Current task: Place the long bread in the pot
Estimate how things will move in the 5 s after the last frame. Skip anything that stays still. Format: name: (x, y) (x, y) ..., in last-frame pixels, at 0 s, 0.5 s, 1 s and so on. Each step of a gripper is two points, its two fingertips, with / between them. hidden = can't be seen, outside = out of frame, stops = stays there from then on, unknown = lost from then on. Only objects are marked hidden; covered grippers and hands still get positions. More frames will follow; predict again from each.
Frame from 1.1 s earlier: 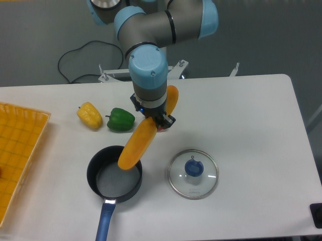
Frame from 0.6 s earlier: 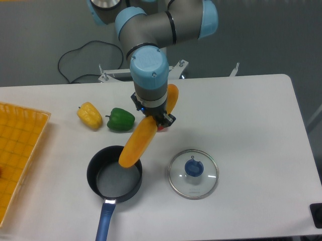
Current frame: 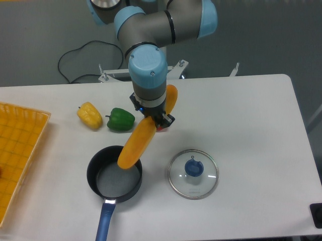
long orange bread: (148, 127) (148, 131) (148, 135) (139, 137) (134, 140) (130, 142) (128, 143) (126, 145) (125, 146) (124, 148) (123, 149)
gripper: (159, 124)/(148, 116) (158, 128)/(146, 121) (158, 131)/(146, 125) (149, 134)/(137, 128) (143, 137)/(131, 131) (140, 139)/(128, 133) (139, 141)/(127, 134) (137, 143)/(124, 135) (135, 144)/(122, 137) (134, 145)/(121, 138) (134, 147)/(120, 140)

